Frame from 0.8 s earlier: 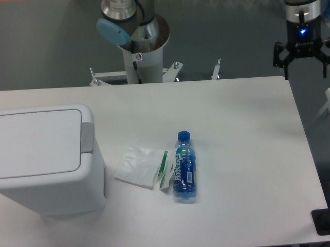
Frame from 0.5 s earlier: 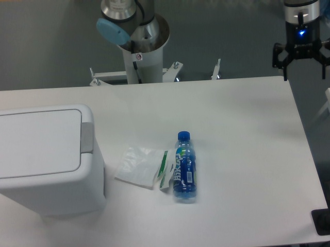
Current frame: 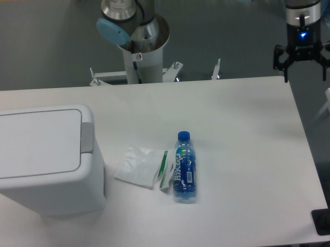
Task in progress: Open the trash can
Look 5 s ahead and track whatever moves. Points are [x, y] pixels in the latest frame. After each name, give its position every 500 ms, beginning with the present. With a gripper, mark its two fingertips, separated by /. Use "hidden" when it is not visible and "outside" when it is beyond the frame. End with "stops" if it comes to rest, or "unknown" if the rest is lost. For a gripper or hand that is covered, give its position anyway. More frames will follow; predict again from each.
white trash can lid: [39, 143] [39, 143] [39, 143] [39, 143] [39, 143] [39, 143] [39, 143] [39, 143] [39, 143] [39, 143] [9, 136]
gripper: [324, 79]/[287, 82] [324, 83]/[287, 86] [297, 116]/[261, 119] [254, 136]/[218, 135] [188, 143]/[150, 137] [147, 138]/[109, 128] [132, 145]/[95, 133] [127, 149]/[90, 136] [125, 151]/[88, 138] stops

